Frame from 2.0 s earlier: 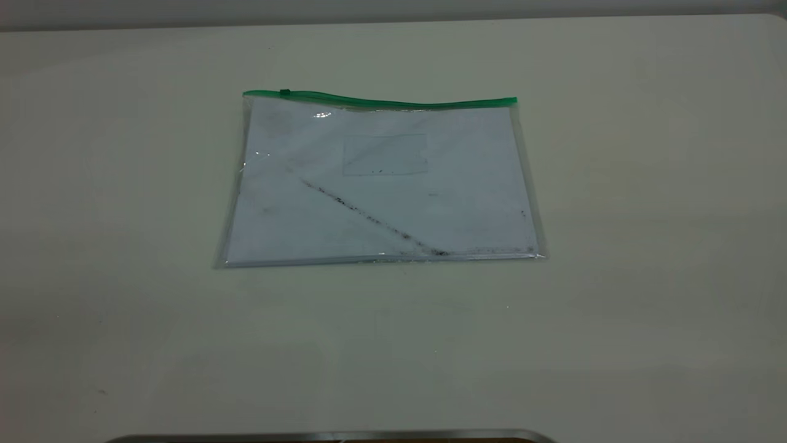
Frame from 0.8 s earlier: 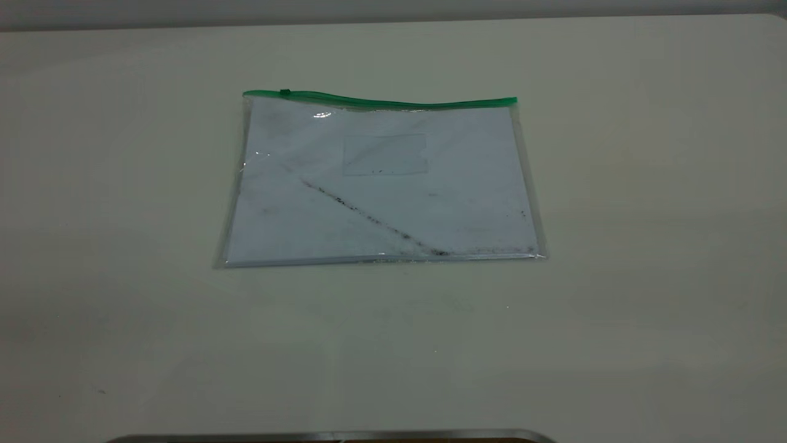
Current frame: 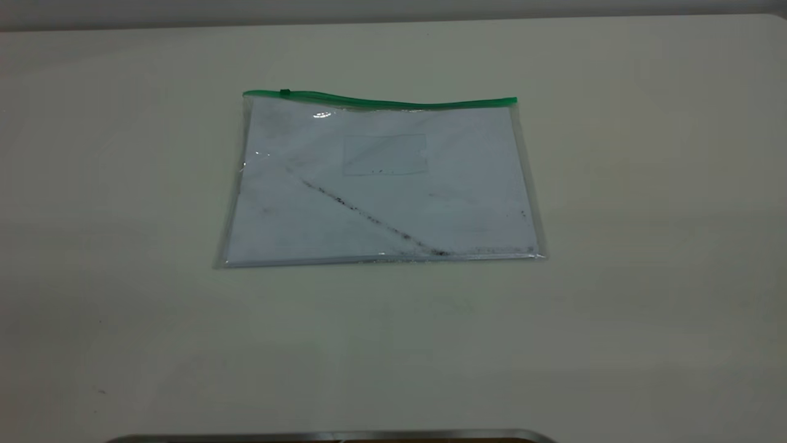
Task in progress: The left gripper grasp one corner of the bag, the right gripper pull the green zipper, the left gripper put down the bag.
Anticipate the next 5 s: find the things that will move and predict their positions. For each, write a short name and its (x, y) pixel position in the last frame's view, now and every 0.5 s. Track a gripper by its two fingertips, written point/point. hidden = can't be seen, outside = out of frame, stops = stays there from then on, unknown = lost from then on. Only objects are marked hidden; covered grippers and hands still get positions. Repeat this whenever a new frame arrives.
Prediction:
clear document bag with green zipper: (382, 181) (382, 181) (382, 181) (382, 181) (382, 181) (382, 181) (382, 180) (382, 179) (381, 173) (368, 162) (364, 195)
robot's left gripper: outside outside outside (122, 37)/(164, 21) (178, 97)/(212, 88) (225, 108)/(253, 103) (244, 117)/(272, 111) (267, 124)/(293, 118) (290, 103)/(292, 103) (305, 56)/(305, 57) (339, 71)/(338, 74)
robot's right gripper: outside outside outside outside outside outside outside outside outside outside (735, 18)/(777, 6)

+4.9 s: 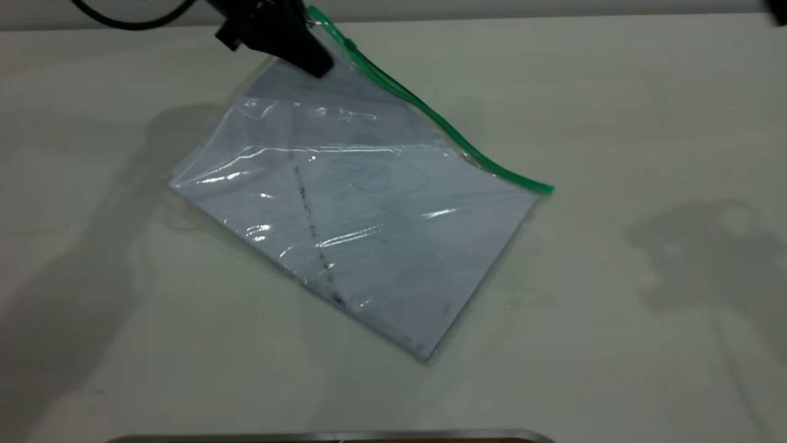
clear document bag with green zipper: (358, 191) (398, 219) (424, 242) (441, 246) (446, 246) (455, 242) (458, 240) (458, 240) (456, 236) (452, 221) (450, 212)
robot's left gripper: (329, 68)/(328, 71) (390, 92)/(387, 95) (430, 101)/(427, 104) (451, 103)/(449, 107) (463, 99)/(460, 103) (469, 94)/(466, 98) (475, 89)/(473, 93) (473, 88)/(470, 92) (466, 83)/(464, 86) (434, 61)/(432, 65) (416, 54)/(415, 57)
robot's right gripper: (775, 15)/outside (564, 37)/(593, 23) (481, 78)/(506, 65) (458, 77)/(483, 67) (458, 79)/(482, 69) (460, 79)/(480, 71) (467, 77)/(476, 73) (482, 88)/(484, 87) (506, 118)/(509, 117) (527, 146)/(529, 145) (550, 172)/(553, 170)

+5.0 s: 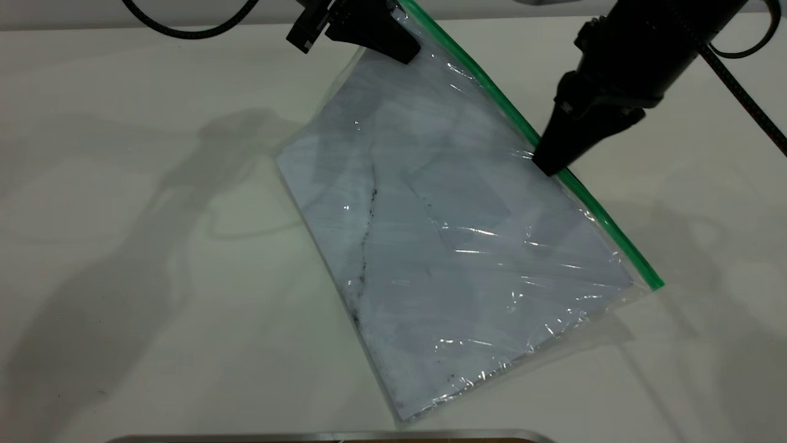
clear document bag with green zipper: (450, 212) (452, 210) (453, 209) (454, 208) (456, 208) (445, 207) (421, 205) (410, 213) (412, 229) stops
robot's left gripper: (416, 54)/(415, 57) (417, 53)/(416, 56) (409, 53)/(407, 57) (403, 60)/(401, 64) (403, 61)/(401, 64) (395, 61)/(393, 64) (378, 63)/(376, 66) (381, 61)/(378, 66) (394, 12)/(396, 46) outside outside
robot's right gripper: (547, 169)/(549, 167) (587, 191)/(590, 190) (598, 199)/(601, 198) (609, 203)/(613, 201) (631, 215)/(635, 213) (639, 226)/(645, 224) (656, 240)/(662, 238) (646, 232)/(658, 228) (612, 191)/(643, 179) outside outside

